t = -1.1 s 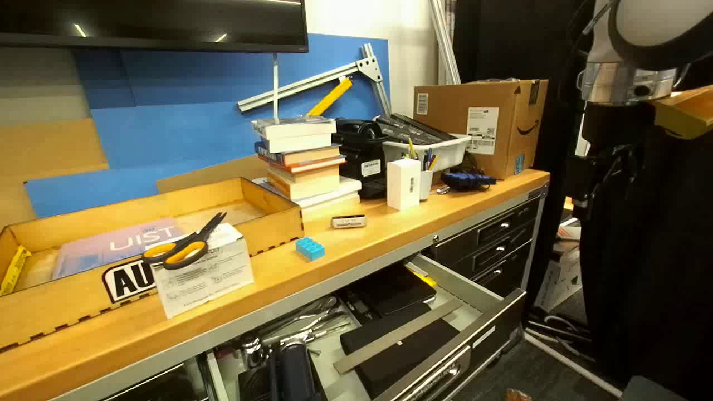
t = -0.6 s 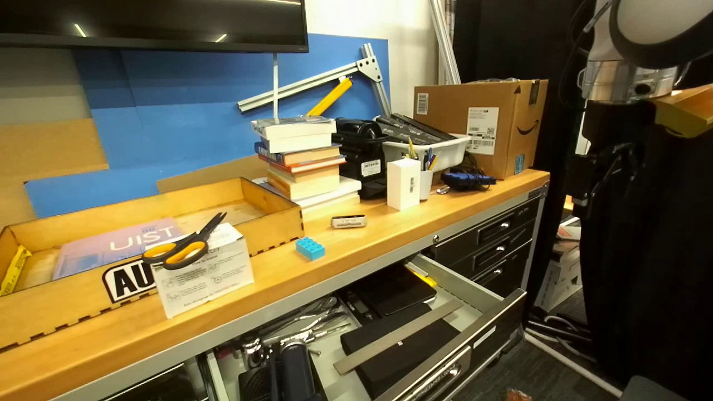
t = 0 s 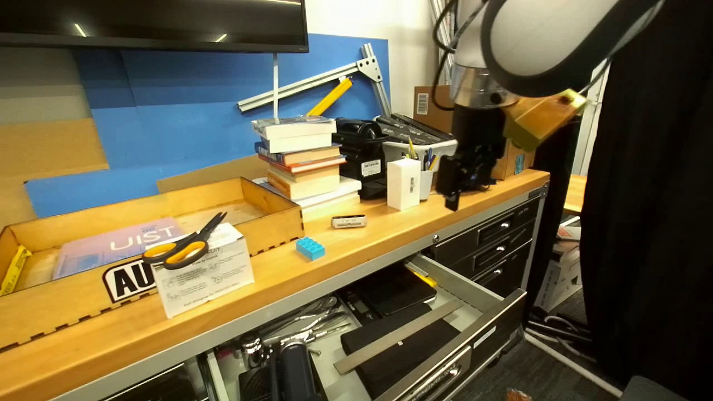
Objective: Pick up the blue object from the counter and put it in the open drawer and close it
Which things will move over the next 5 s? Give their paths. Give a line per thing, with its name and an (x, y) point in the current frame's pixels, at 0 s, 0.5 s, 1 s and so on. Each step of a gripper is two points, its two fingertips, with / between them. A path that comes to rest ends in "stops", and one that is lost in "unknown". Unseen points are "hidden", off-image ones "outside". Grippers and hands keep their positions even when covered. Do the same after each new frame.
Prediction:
blue toy brick: (311, 248) (311, 248) (311, 248) (311, 248) (320, 246) (363, 256) (413, 299) (414, 315) (414, 327) (410, 325) (386, 306)
black metal drawer with silver handle: (370, 340) (370, 340) (370, 340) (370, 340) (370, 340) (370, 340) (370, 340) (370, 340) (370, 340) (366, 338) (346, 334)
gripper: (484, 184)/(456, 207) (383, 211)/(354, 236) (340, 226)/(306, 247) (330, 242)/(306, 258) (326, 245)/(313, 253) (369, 248)/(359, 257) (424, 302)/(415, 314) (433, 305)/(415, 331) (500, 300)/(481, 335) (505, 318)/(485, 355) (465, 301)/(435, 333)

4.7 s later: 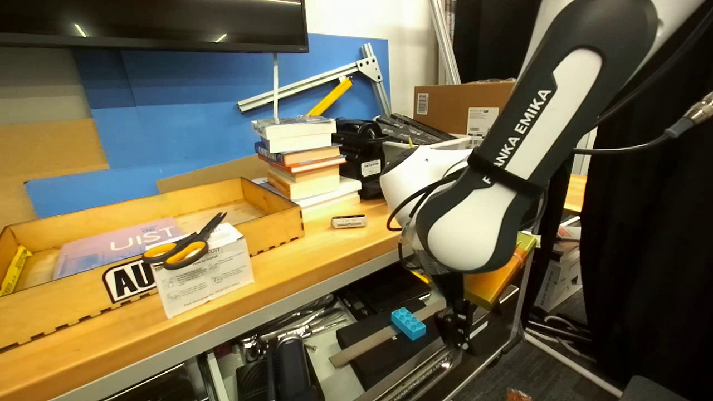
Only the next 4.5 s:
blue toy brick: (408, 323) (375, 297) hidden hidden hidden hidden hidden hidden hidden hidden
black metal drawer with silver handle: (364, 336) (337, 332) (324, 330) (313, 329) stops
gripper: (497, 315)/(473, 352) (447, 295)/(415, 324) (406, 285)/(372, 308) (403, 263)/(367, 282) (403, 245)/(365, 263) (417, 267)/(379, 294) (415, 291)/(384, 322) (381, 297)/(347, 324) (367, 287)/(331, 309) (367, 287)/(331, 309)

